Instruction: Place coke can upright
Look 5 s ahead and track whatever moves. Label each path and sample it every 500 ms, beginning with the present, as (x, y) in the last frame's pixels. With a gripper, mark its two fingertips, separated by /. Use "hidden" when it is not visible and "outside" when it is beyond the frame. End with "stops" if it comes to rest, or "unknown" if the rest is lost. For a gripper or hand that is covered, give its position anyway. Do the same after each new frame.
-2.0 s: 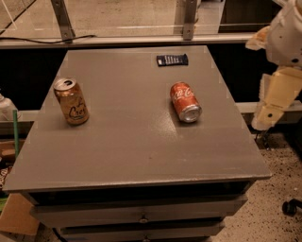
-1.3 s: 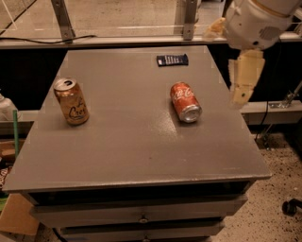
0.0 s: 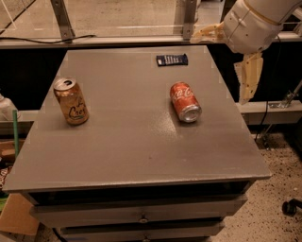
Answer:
robot gripper: (191, 41)/(243, 103) (184, 43)/(240, 100) (176, 46)/(241, 95) (174, 55)/(242, 91) (173, 67)/(242, 95) (171, 81)/(238, 102) (161, 95)/(227, 107) (151, 104)/(216, 107) (147, 102)/(210, 100) (148, 100)/(205, 97) (159, 103)/(199, 99)

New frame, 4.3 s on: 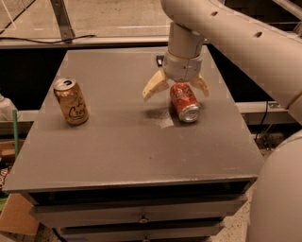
red coke can: (185, 102) (185, 102) (182, 104) (183, 101) (180, 98) (184, 97) (190, 92) (193, 81) (192, 74) (189, 71) (186, 71)
robot gripper: (145, 100)/(208, 95) (155, 102)/(201, 99) (167, 105)/(195, 100) (168, 103)/(196, 99) (165, 99)/(194, 97) (170, 96)/(197, 96) (176, 91)/(202, 92) (181, 79)/(203, 82) (180, 73)/(198, 76) (177, 71)/(193, 72) (174, 71)/(190, 71)

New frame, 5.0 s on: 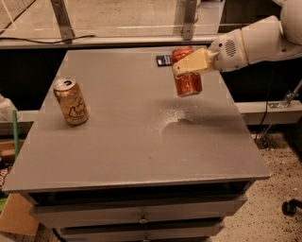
red coke can: (186, 71) (184, 75) (184, 79) (185, 83) (186, 86) (187, 89) (187, 93) (191, 96) (194, 99) (195, 101) (195, 103)
robot gripper: (174, 71)/(190, 71) (173, 76)/(187, 71) (175, 82)/(187, 72) (177, 89)/(187, 74) (179, 94)/(188, 76) (180, 96)/(188, 78) (181, 99)/(188, 81) (184, 103)/(192, 84) (187, 106)/(196, 87) (191, 112)/(198, 88) (198, 124)/(199, 86)

